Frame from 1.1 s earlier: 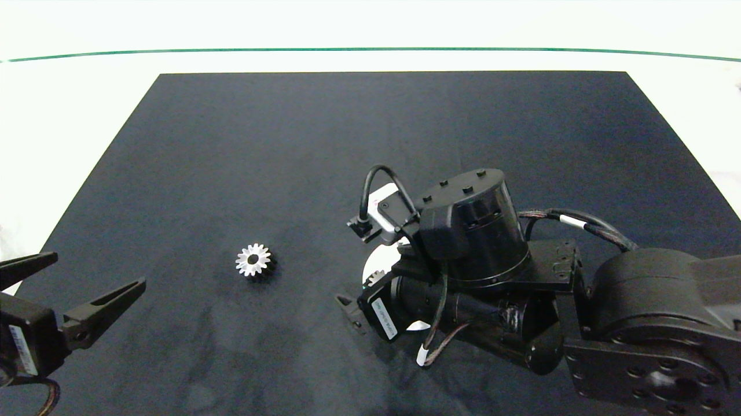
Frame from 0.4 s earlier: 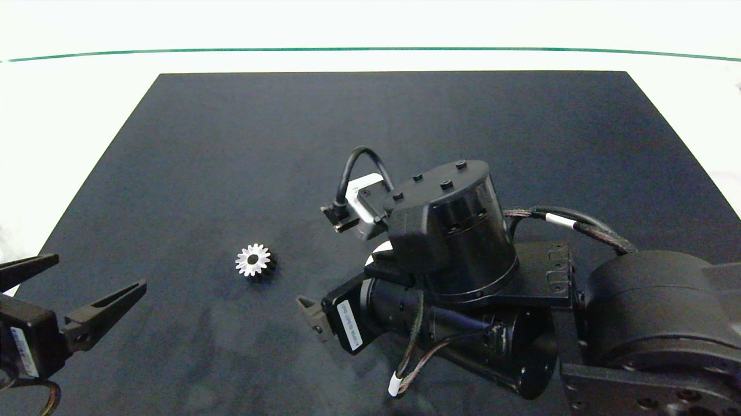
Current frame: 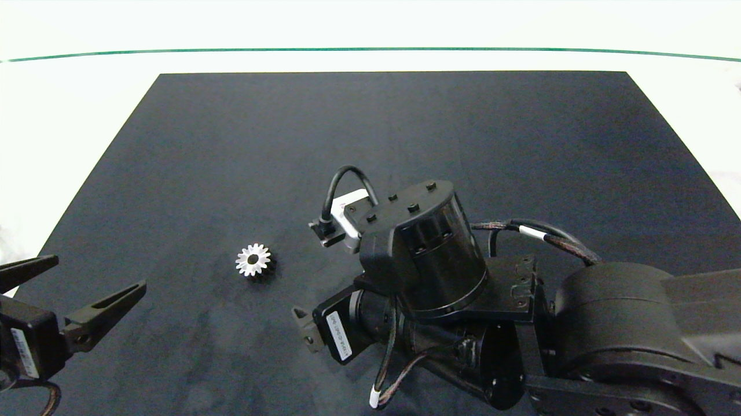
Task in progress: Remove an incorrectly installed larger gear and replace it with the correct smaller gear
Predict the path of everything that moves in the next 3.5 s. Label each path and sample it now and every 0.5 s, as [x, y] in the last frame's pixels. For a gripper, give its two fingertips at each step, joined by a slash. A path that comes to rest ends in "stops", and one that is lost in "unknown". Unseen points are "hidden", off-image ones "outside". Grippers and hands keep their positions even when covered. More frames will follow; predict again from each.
robot's left gripper: [48, 260]/[140, 283] [46, 264]/[138, 285] [45, 265]/[137, 286] [45, 265]/[136, 286] [44, 267]/[136, 288] [42, 269]/[134, 289] [38, 269]/[131, 289] [4, 273]/[108, 289]
robot's right gripper: [297, 307]/[367, 265] [298, 309]/[368, 268] [311, 320]/[383, 275] [305, 317]/[377, 274] [295, 325]/[366, 283] [305, 306]/[378, 267] [431, 235]/[503, 214] [634, 189]/[735, 190]

